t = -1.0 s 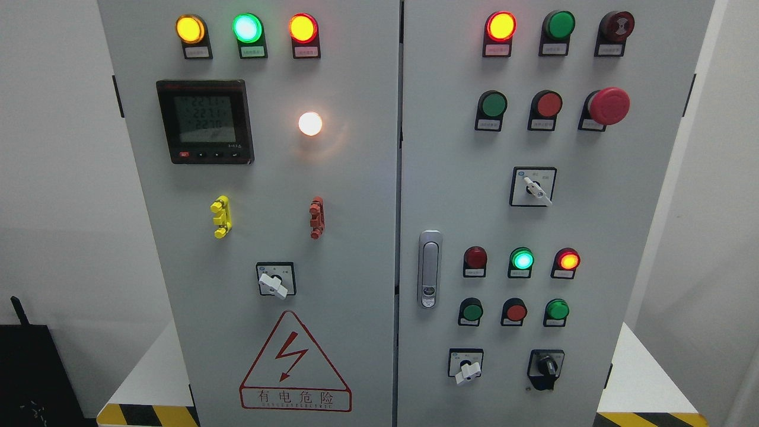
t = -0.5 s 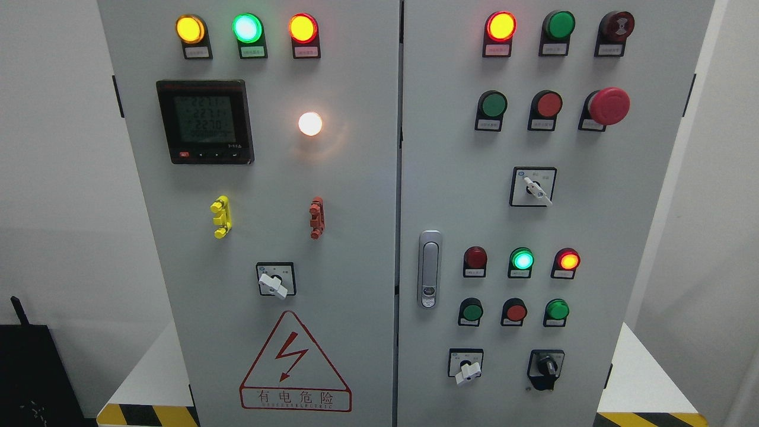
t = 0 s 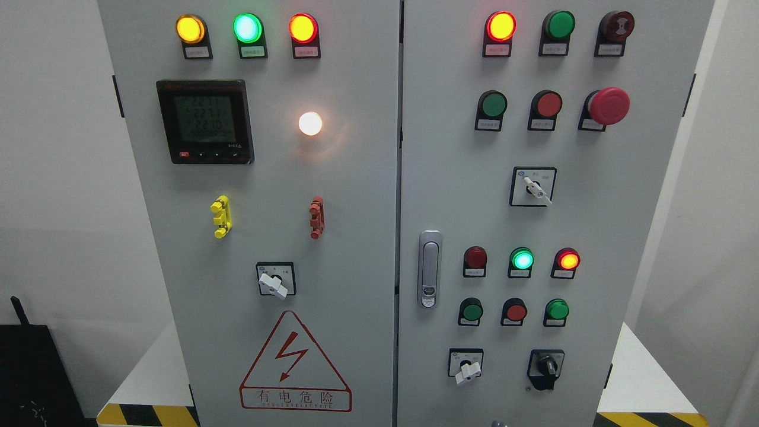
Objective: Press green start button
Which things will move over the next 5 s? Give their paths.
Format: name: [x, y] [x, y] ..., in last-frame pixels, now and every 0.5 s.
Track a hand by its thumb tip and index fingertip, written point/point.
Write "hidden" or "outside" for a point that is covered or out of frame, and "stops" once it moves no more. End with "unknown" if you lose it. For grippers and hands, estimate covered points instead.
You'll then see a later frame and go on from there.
five-fingered robot hand: [480, 426]/[496, 423] [486, 426]/[506, 390] [489, 426]/[508, 368] [488, 422]/[516, 351] [483, 399]/[514, 331] [473, 387]/[499, 323] [464, 378]/[486, 317] [460, 374]/[480, 313] [455, 371]/[474, 311] stops

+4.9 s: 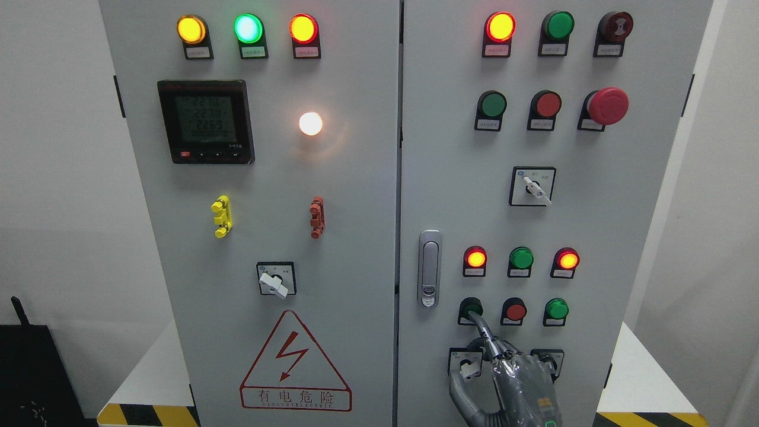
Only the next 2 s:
five-fingered robot hand: [453, 371]/[471, 312] [468, 376]/[484, 322] [483, 391]/[502, 335] [498, 408]/[517, 351] [502, 422]/[518, 363]

